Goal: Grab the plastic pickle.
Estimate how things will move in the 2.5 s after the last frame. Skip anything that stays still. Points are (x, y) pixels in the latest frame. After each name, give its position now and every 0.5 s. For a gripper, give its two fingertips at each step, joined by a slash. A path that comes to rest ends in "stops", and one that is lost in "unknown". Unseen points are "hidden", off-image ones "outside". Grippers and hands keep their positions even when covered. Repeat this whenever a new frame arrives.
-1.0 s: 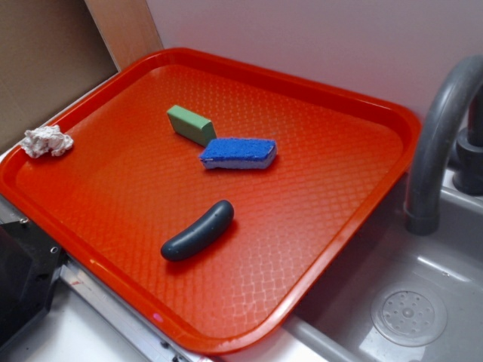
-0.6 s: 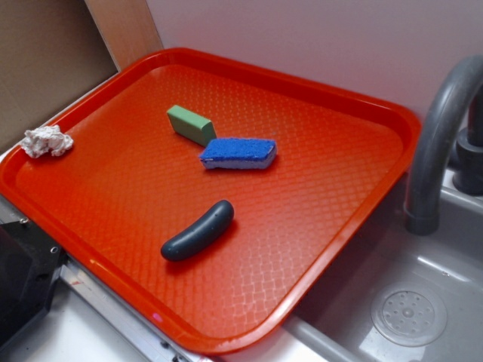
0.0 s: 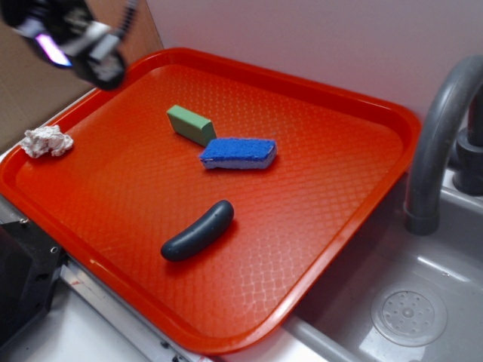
dark green plastic pickle: (200, 233) (200, 233) (200, 233) (198, 237) (186, 224) (113, 109)
robot's right gripper: (87, 60)/(125, 74) (185, 142)/(224, 170) (207, 216)/(241, 258) (206, 231)/(236, 274) (195, 208)/(214, 238) (124, 91)/(147, 114)

